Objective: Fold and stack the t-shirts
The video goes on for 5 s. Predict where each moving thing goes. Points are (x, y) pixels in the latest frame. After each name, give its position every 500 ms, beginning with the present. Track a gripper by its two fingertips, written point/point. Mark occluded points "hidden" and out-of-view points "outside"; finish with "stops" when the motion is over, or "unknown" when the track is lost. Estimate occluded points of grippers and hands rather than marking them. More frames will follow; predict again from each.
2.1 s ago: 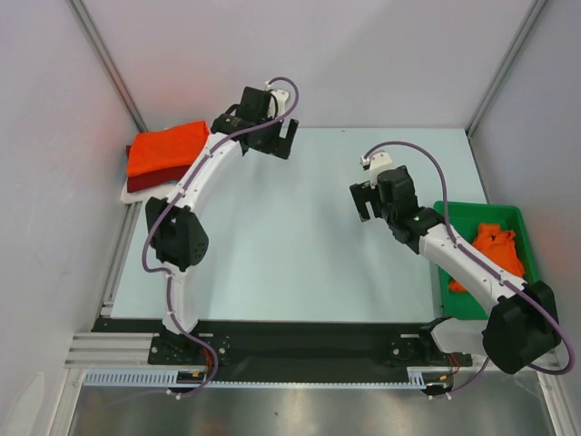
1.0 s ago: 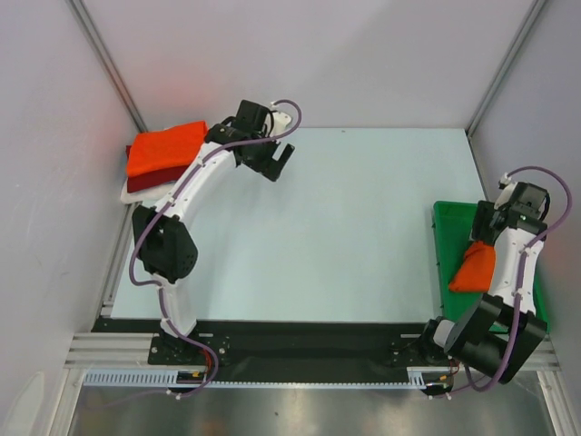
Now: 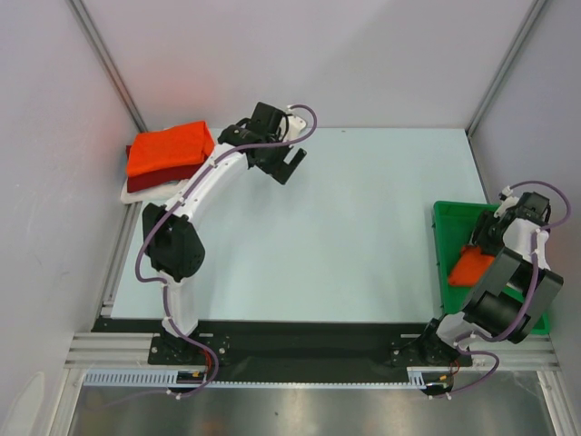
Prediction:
orange t-shirt: (488, 260) (488, 259) (487, 258) (484, 249) (440, 167) (383, 132) (354, 156) (384, 173) (391, 179) stops
robot's left gripper: (264, 160)/(287, 178) (267, 163)/(291, 181) (272, 164)/(294, 183) (274, 163)/(296, 182) (239, 170)/(263, 185) (214, 190)/(241, 202) (209, 191)/(237, 202) (276, 194)/(295, 209) (311, 193)/(326, 203) (337, 204)/(348, 213) (342, 202)/(350, 208)
robot's right gripper: (468, 245)/(482, 251) (470, 237)/(483, 243) (476, 235)/(480, 237) (479, 226)/(479, 226) (477, 90)/(477, 90) (335, 56)/(335, 56) (409, 46)/(409, 46) (429, 119)/(429, 119) (431, 134)/(431, 134) (435, 150)/(435, 150) (438, 156)/(438, 156)

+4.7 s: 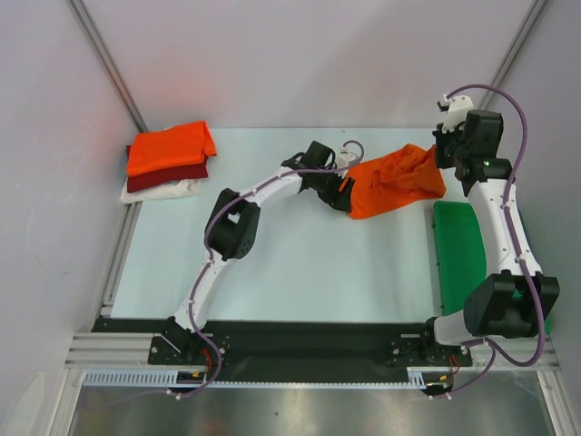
orange t-shirt: (389, 183) (389, 183) (385, 183) (352, 213) (336, 238) stops
robot's left gripper: (341, 202)/(351, 211) (345, 203)/(348, 206) (332, 200)/(332, 200) (288, 219)/(289, 221) (264, 236)/(269, 245) (260, 230)/(265, 240) (260, 222)/(265, 232) (259, 235)/(263, 243) (261, 239)/(264, 246) (263, 243)/(266, 250) (270, 245)/(270, 246)
robot's right gripper: (437, 151)/(437, 151) (439, 162)/(439, 162) (440, 164)/(440, 164) (427, 166)/(427, 166) (418, 185)/(418, 185) (424, 189)/(424, 189) (426, 192)/(426, 192) (428, 192)/(428, 192) (430, 192)/(430, 192) (430, 196)/(430, 196) (433, 198)/(433, 198)

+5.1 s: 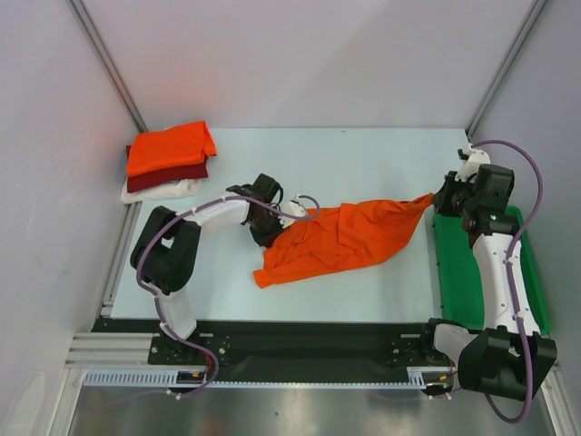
orange t-shirt: (338, 239) (335, 239) (327, 237) (320, 236) stops
robot's left gripper: (270, 245)/(270, 246) (268, 226)/(268, 226) (252, 191)/(252, 191) (223, 194)/(223, 194) (231, 192)/(231, 192) (233, 188)/(233, 188) (234, 188)/(234, 188) (234, 185)/(234, 185) stops
robot's right gripper: (433, 198)/(433, 198) (434, 200)/(434, 200) (434, 198)/(434, 198) (429, 205)/(433, 204) (369, 177)/(380, 169) (364, 202)/(368, 198) (365, 208)/(365, 208) (368, 263)/(371, 257) (372, 208)/(379, 200) (388, 211)/(394, 207) (384, 220)/(389, 217)

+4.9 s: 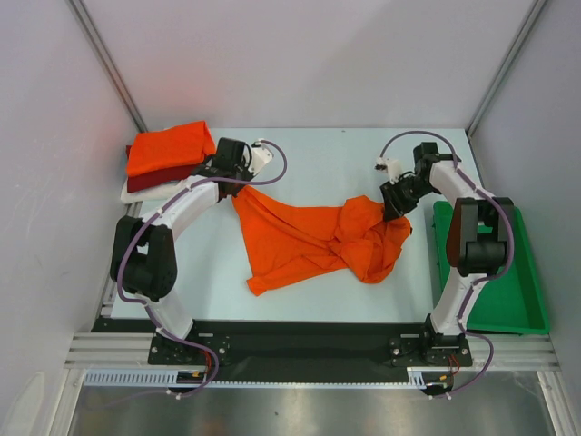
orange t-shirt: (320, 241) (320, 241) (320, 241) (320, 241) (320, 241) (321, 241) (321, 241) (321, 241) (325, 224) (323, 193) (354, 180)
robot's left gripper: (233, 182)/(233, 182) (234, 183)/(234, 183) (234, 184)/(234, 184) (235, 185)/(235, 185) (235, 185)/(235, 185) (238, 184)/(238, 184) (239, 183)/(239, 183) (240, 182)/(240, 182) (236, 163)/(236, 163) (235, 126)/(235, 126) (192, 115)/(192, 115)
robot's right gripper: (385, 220)/(389, 217) (382, 217)/(386, 213) (382, 216)/(384, 215) (380, 217)/(381, 215) (380, 218)/(382, 216) (381, 220)/(385, 218) (380, 222)/(382, 221) (381, 218)/(381, 218) (400, 147)/(400, 147) (411, 116)/(411, 116) (473, 98)/(473, 98)

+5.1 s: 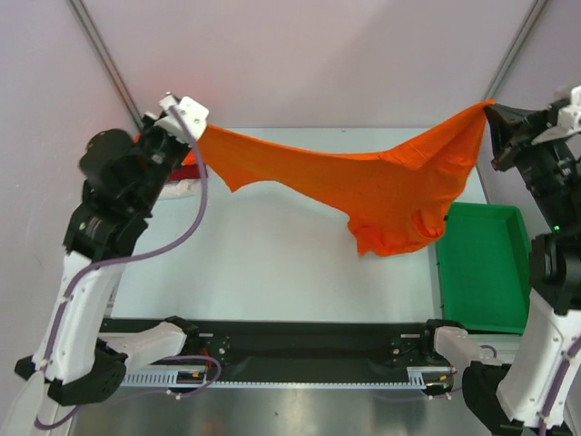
orange t-shirt: (363, 177) (310, 209) (329, 210) (334, 157) (337, 166) (345, 236) (324, 261) (318, 255) (318, 230) (317, 222) (317, 221)
robot's left gripper: (180, 115)/(180, 115) (100, 113)/(100, 113) (167, 128)/(167, 128) (176, 104)/(176, 104) (137, 129)/(137, 129) (145, 128)/(145, 128) (214, 183)/(214, 183) (225, 186)/(225, 186) (224, 163)/(224, 163) (223, 158)/(223, 158) (217, 153)/(217, 153)
robot's right gripper: (488, 102)/(488, 102) (562, 118)/(562, 118) (503, 83)/(503, 83) (505, 58)/(505, 58) (538, 100)/(538, 100) (535, 84)/(535, 84) (422, 144)/(422, 144) (392, 146)/(392, 146) (384, 130)/(384, 130) (379, 128)/(379, 128) (399, 129)/(399, 129)

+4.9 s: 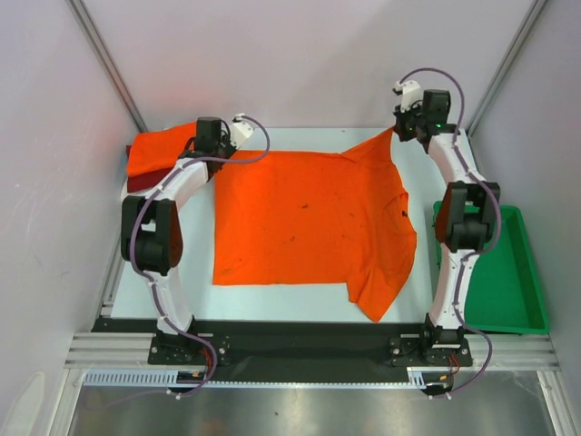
orange t-shirt: (317, 219) (319, 232) (320, 241) stops
robot's left gripper: (218, 153)/(218, 153) (215, 177)/(215, 177) (213, 191)/(213, 191) (215, 214)/(215, 214) (212, 222)/(221, 230) (225, 214)/(225, 214) (231, 225)/(231, 225) (231, 222)/(231, 222) (236, 210)/(236, 210) (233, 210)/(233, 210) (232, 208)/(232, 208)
robot's right gripper: (396, 130)/(396, 130) (400, 167)/(400, 167) (404, 187)/(404, 187) (401, 211)/(401, 211) (398, 217)/(398, 217) (398, 222)/(398, 222) (396, 227)/(396, 227) (406, 210)/(415, 208) (403, 194)/(411, 193) (397, 189)/(404, 188) (396, 192)/(396, 192)

